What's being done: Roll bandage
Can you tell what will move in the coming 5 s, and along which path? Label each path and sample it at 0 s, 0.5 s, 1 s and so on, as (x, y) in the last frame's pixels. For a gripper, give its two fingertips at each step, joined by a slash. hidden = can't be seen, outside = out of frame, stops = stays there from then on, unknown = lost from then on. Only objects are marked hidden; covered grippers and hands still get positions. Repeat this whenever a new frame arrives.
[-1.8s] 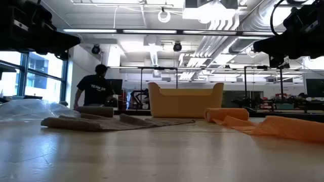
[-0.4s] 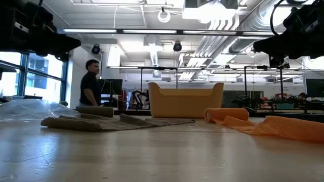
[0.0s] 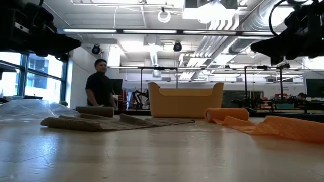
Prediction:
orange bandage: (266, 124) (266, 124) (266, 124) (266, 124) (266, 124) (266, 124) (266, 124) (250, 109) (245, 98) (243, 92) (242, 95)
robot's left gripper: (81, 44)/(81, 44) (81, 44)/(81, 44) (82, 43)/(82, 43) (86, 44)/(86, 44) (89, 50)/(89, 50) (92, 50)/(92, 50) (106, 41)/(106, 41) (129, 23)/(130, 23) (161, 24)/(160, 18) (184, 25)/(185, 18) (189, 34)/(190, 27)
robot's right gripper: (251, 47)/(251, 47) (257, 15)/(257, 15) (247, 9)/(247, 9) (230, 55)/(229, 63) (231, 100)/(227, 102) (238, 115)/(233, 116) (236, 117)/(234, 118) (222, 82)/(222, 82) (216, 48)/(214, 48) (214, 45)/(212, 45) (215, 47)/(213, 47)

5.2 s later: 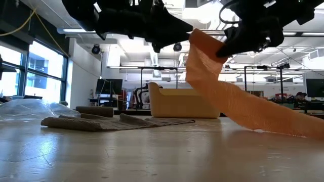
orange bandage: (242, 97) (242, 97) (242, 98) (242, 99) (240, 101) (224, 103) (222, 98) (230, 88) (230, 84) (206, 71) (192, 58)
robot's left gripper: (191, 36)/(193, 29) (191, 42)/(193, 36) (192, 42)/(194, 36) (199, 47)/(201, 41) (196, 48)/(196, 48) (169, 56)/(169, 56) (148, 54)/(148, 54) (150, 42)/(150, 42) outside outside outside
robot's right gripper: (217, 55)/(216, 55) (218, 55)/(216, 55) (218, 55)/(217, 55) (219, 57)/(218, 57) (218, 59)/(216, 59) (224, 48)/(222, 50) (311, 59)/(298, 71) outside outside/(322, 36) (321, 5)/(310, 17) outside

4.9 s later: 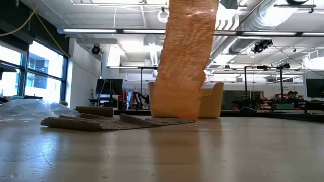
orange bandage: (185, 57) (219, 65) (254, 74) (255, 41) (304, 67) (271, 88) (239, 94) (230, 102) (228, 105) (226, 107) (227, 109)
robot's left gripper: outside outside outside outside outside outside (225, 22)/(225, 22) (211, 50)/(211, 50) (208, 56)/(208, 56) (205, 66)/(205, 66) (204, 67)/(204, 67)

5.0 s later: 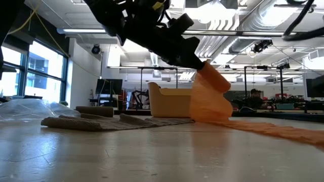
orange bandage: (227, 109) (248, 59) (228, 54) (196, 60) (192, 48) (194, 57) hidden hidden hidden (293, 35) (283, 11)
robot's left gripper: (204, 68)/(204, 68) (209, 58)/(209, 58) (202, 84)/(202, 84) (166, 95)/(166, 95) (153, 85)/(153, 85) (153, 97)/(153, 97) outside outside outside outside outside
robot's right gripper: outside outside outside outside outside outside outside (233, 7)/(233, 7) (225, 83)/(225, 83) (298, 83)/(298, 83) outside

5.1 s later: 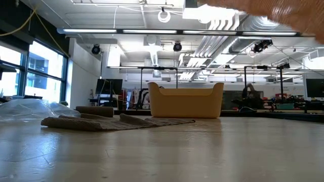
orange bandage: (281, 8) (219, 83) hidden hidden hidden hidden (240, 96) (242, 97) (259, 44) (245, 19) (223, 4)
robot's left gripper: outside outside outside outside outside (226, 26)/(226, 26) (218, 45)/(218, 45) (218, 46)/(218, 46) (215, 57)/(215, 57) (203, 69)/(203, 69) (196, 5)/(196, 5)
robot's right gripper: outside (296, 83)/(288, 83) outside/(314, 75) outside outside outside outside outside outside stops

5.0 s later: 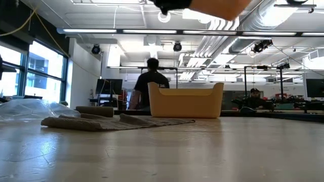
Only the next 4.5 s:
orange bandage: (223, 4) (201, 10) (180, 18) (151, 8) (138, 35) (154, 15) (197, 18) (221, 37) (244, 56) (262, 71)
robot's left gripper: (196, 5)/(196, 5) (174, 21)/(174, 21) (157, 24)/(157, 24) outside (105, 43)/(105, 43) (128, 9)/(128, 9) outside outside outside outside
robot's right gripper: outside outside outside outside outside outside (202, 51)/(202, 51) (209, 81)/(209, 81) (214, 75)/(207, 77) (262, 68)/(249, 70)

